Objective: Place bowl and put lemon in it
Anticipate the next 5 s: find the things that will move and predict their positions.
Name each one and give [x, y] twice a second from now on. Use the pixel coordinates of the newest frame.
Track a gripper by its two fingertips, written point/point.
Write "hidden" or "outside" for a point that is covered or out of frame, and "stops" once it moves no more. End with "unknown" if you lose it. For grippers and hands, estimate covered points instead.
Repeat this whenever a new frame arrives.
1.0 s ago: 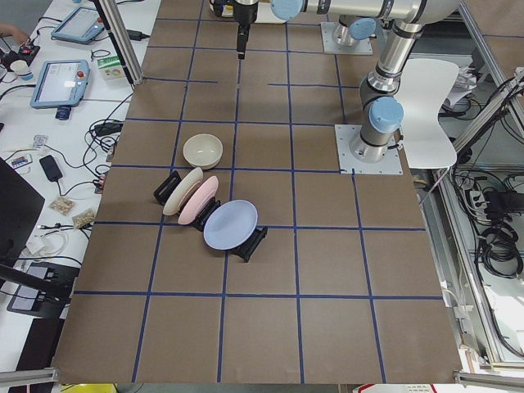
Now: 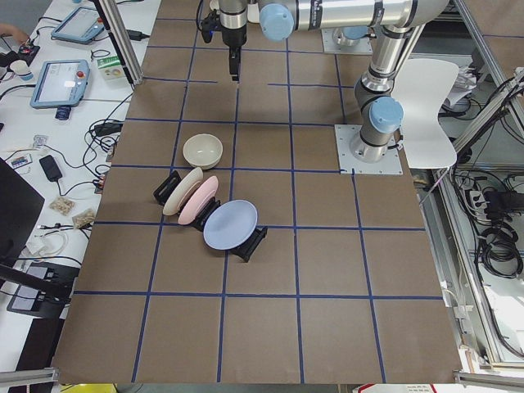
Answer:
cream bowl: [202, 151] [202, 151] [202, 151] [202, 151] [202, 151] [202, 150] [201, 145] [209, 111] [217, 82] [223, 79] [230, 77]
right gripper: [235, 81]/[235, 77] [221, 115]/[221, 110] [206, 149]/[206, 143] [200, 168]/[200, 161] [201, 169]/[201, 164] [200, 167]/[200, 164] [199, 163]/[199, 160] [207, 128]/[207, 124] [215, 97]/[215, 94] [223, 93]/[223, 90] [231, 89]/[231, 86]

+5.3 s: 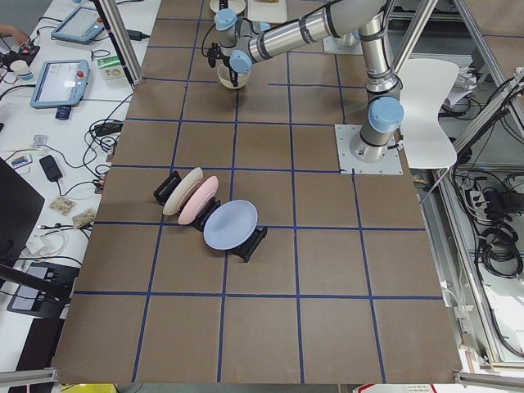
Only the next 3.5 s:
right gripper: [235, 87]/[235, 84] [231, 85]/[231, 81] [233, 79]/[233, 75] [239, 71]/[239, 67] [243, 65]/[243, 61] [243, 61]/[243, 57] stops

